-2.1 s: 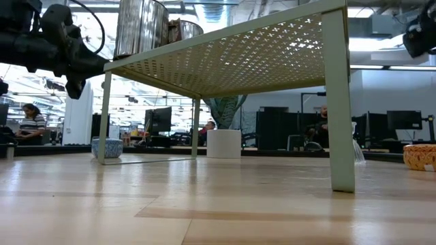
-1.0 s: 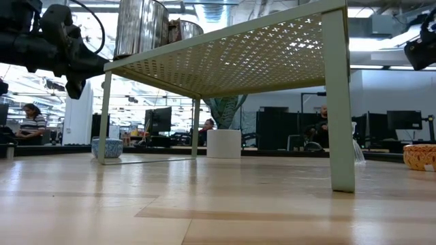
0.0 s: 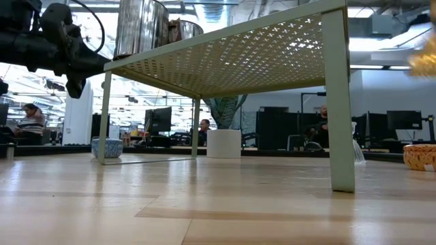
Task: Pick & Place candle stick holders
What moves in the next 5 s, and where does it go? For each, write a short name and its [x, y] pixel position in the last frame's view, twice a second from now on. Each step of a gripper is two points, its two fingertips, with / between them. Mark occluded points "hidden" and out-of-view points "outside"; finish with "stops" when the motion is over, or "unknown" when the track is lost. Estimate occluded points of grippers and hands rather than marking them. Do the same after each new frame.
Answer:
amber glass candlestick holder: [432, 52] [324, 15] [253, 2] [239, 13] [241, 27] [244, 31] [238, 27] [238, 29] [238, 32] stops
right gripper: outside outside outside [240, 1]/[251, 5] [241, 11]/[251, 14] [243, 16]/[253, 18] [236, 13]/[246, 16] outside outside outside outside

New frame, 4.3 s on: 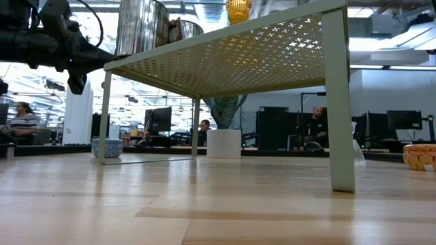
right gripper: outside outside outside [234, 32]/[269, 32] [267, 42]/[302, 39] [308, 75]/[344, 75] [327, 109]/[360, 111] [334, 129]/[359, 130] [337, 135]/[350, 136] [332, 108]/[341, 109] [327, 71]/[335, 71]

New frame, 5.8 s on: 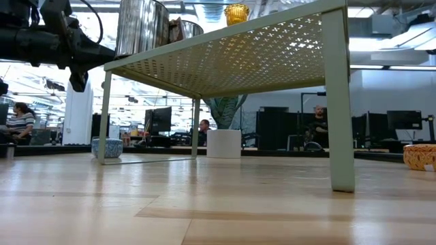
clear ribbed glass candlestick holder: hidden [225, 0] [215, 3] [215, 8] [215, 11] [217, 13] [220, 14] [219, 16] [213, 19] stops

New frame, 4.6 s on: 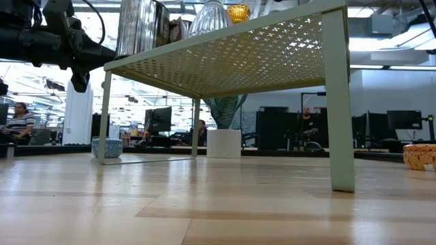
right gripper: outside outside outside [432, 69]/[435, 67] [418, 93]/[435, 91] [401, 120]/[435, 120] [390, 130]/[435, 130] [381, 128]/[435, 130] [376, 100]/[426, 108] [375, 54]/[394, 75] [394, 95]/[412, 82]

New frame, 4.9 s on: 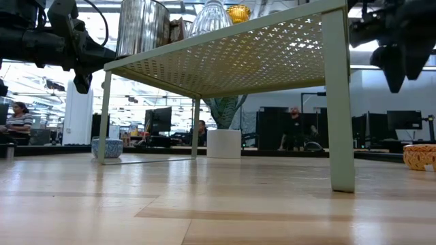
right gripper: [394, 93]/[412, 80] [392, 103]/[414, 93] [389, 112]/[415, 106] [387, 116]/[407, 110] [385, 117]/[392, 113] [380, 118]/[384, 115] [391, 129]/[399, 126] [392, 131]/[400, 129] [388, 132]/[394, 131] [384, 134]/[387, 133] [383, 134]/[385, 133]

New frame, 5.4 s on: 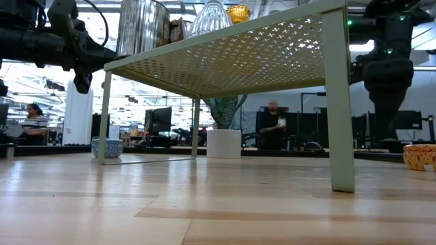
right gripper: [382, 134]/[384, 133] [386, 136]/[379, 136] [387, 138]/[376, 138] [385, 139]/[372, 140] [381, 140]/[363, 140] [385, 140]/[363, 141] [393, 141]/[375, 142] [399, 141]/[380, 142] [405, 141]/[393, 142] [416, 143]/[415, 144] [424, 146]/[429, 148]

